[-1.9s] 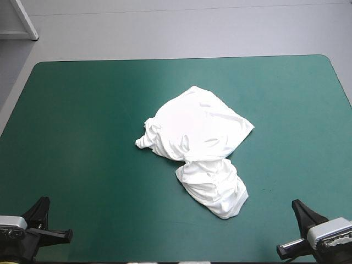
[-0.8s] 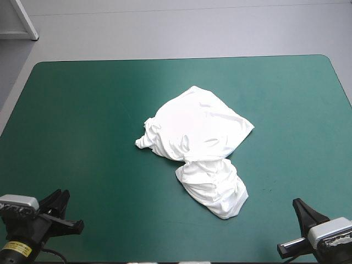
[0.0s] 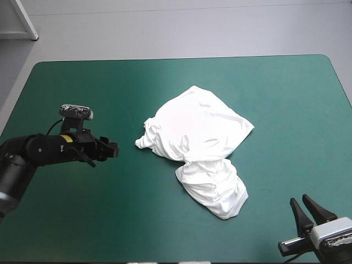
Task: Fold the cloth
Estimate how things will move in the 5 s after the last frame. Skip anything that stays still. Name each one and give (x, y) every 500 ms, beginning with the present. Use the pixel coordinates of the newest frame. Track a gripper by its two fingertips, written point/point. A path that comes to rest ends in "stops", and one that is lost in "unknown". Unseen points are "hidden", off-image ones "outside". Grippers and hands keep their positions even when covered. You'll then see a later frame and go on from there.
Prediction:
white T-shirt: (199, 145) (199, 145) (199, 145) (199, 145) (199, 145) (199, 145) (199, 145) (199, 145) (198, 142) (179, 117) (156, 103)
left gripper: (105, 138)/(115, 145) (133, 140)/(131, 155) (143, 138)/(137, 152) (144, 140)/(141, 146) (144, 141)/(142, 145) (144, 141)/(142, 145) (145, 141)/(142, 145) (144, 141)/(141, 145) (137, 127)/(136, 131) (106, 80)/(107, 84) (35, 58)/(37, 62)
right gripper: (292, 199)/(305, 195) (292, 199)/(305, 195) (291, 199)/(305, 195) (284, 180)/(297, 177) (260, 137)/(267, 127) (252, 129)/(253, 114) (249, 132)/(248, 118) (247, 130)/(246, 121) (247, 106)/(247, 103) (259, 72)/(261, 69) (301, 56)/(305, 51)

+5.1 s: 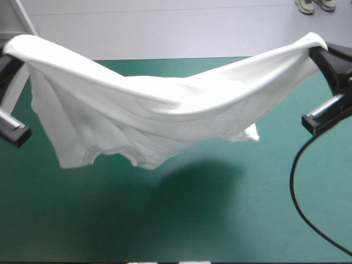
white T-shirt: (151, 101) (164, 175) (188, 171) (187, 172) (185, 173) stops
left gripper: (18, 54)/(20, 58) outside (104, 100)/(104, 103) (108, 99)/(110, 105) (113, 97)/(116, 107) (117, 97)/(121, 109) (107, 125)/(108, 139) (97, 154)/(96, 168) (99, 160)/(96, 175) (97, 166)/(95, 172) (96, 167)/(95, 171)
right gripper: (311, 53)/(316, 47) outside (274, 91)/(276, 87) (265, 88)/(268, 81) (257, 85)/(260, 75) (248, 83)/(252, 69) (250, 99)/(255, 85) (252, 115)/(257, 100) (252, 139)/(258, 125) (260, 178)/(268, 166) (261, 204)/(266, 191)

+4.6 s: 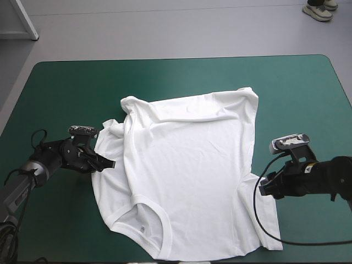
white T-shirt: (184, 174) (184, 174) (184, 174) (181, 168) (177, 158) (179, 120) (182, 87) (183, 120) (179, 149) (181, 153) (184, 157)
left gripper: (96, 167)/(95, 171) (96, 167)/(95, 171) (96, 167)/(95, 171) (95, 158)/(95, 162) (95, 143)/(95, 147) (49, 77)/(49, 81) (0, 9)/(0, 13) outside (6, 11)/(6, 15) (54, 40)/(55, 44) (103, 68)/(103, 72)
right gripper: (262, 186)/(271, 174) (261, 208)/(265, 195) (259, 231)/(260, 215) (255, 218)/(254, 206) (248, 182)/(248, 176) (294, 106)/(296, 102) (346, 32)/(349, 28) outside outside outside (257, 75)/(258, 71)

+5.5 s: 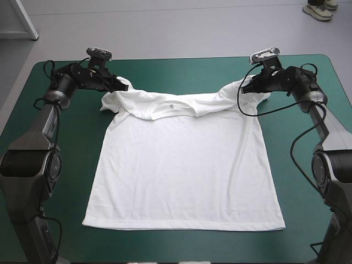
white T-shirt: (184, 159) (184, 159) (184, 159) (184, 159) (184, 159) (184, 159) (184, 159) (184, 159) (184, 159) (184, 157) (185, 143)
left gripper: (115, 79)/(114, 86) (111, 72)/(115, 85) (97, 126)/(103, 137) (82, 182)/(91, 191) (83, 200)/(89, 208) (88, 209)/(90, 214) (93, 216)/(91, 220) (93, 216)/(92, 220) (94, 216)/(92, 220) (94, 211)/(92, 215) (91, 181)/(91, 185)
right gripper: (257, 88)/(255, 79) (251, 78)/(254, 65) (261, 124)/(264, 110) (271, 172)/(275, 156) (273, 185)/(277, 169) (272, 188)/(277, 173) (272, 193)/(276, 178) (275, 202)/(277, 188) (277, 211)/(277, 197) (279, 213)/(277, 200) (275, 179)/(275, 171)

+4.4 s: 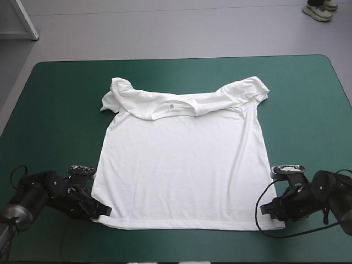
white T-shirt: (184, 159) (184, 145) (185, 131) (176, 95) (173, 75) (175, 84) (184, 60) (188, 39) (189, 51) (189, 65) (186, 78)
left gripper: (94, 216)/(92, 219) (92, 186)/(91, 190) (89, 156)/(89, 160) (58, 78)/(61, 81) outside outside outside outside (98, 13)/(100, 16) (103, 40)/(105, 43) (96, 75)/(98, 77)
right gripper: (279, 219)/(278, 205) (275, 185)/(275, 176) (271, 151)/(272, 146) (284, 81)/(287, 77) outside outside outside outside (265, 12)/(266, 10) (261, 38)/(262, 34) (262, 69)/(263, 65)

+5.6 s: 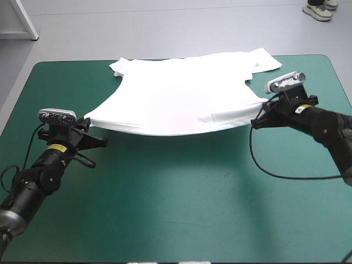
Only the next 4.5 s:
white T-shirt: (181, 94) (184, 118) (187, 140) (187, 148) (186, 153) stops
left gripper: (86, 118)/(90, 119) (83, 155)/(85, 157) (78, 191)/(80, 195) (80, 203)/(84, 209) (87, 204)/(90, 216) (86, 188)/(89, 203) (90, 195)/(90, 211) (92, 201)/(90, 215) (91, 207)/(88, 215) (90, 211)/(88, 215)
right gripper: (263, 107)/(265, 103) (272, 152)/(274, 149) (281, 195)/(283, 192) (280, 202)/(282, 197) (276, 206)/(282, 196) (273, 201)/(279, 188) (273, 201)/(279, 189) (273, 202)/(279, 190) (273, 204)/(279, 192) (273, 206)/(278, 194)

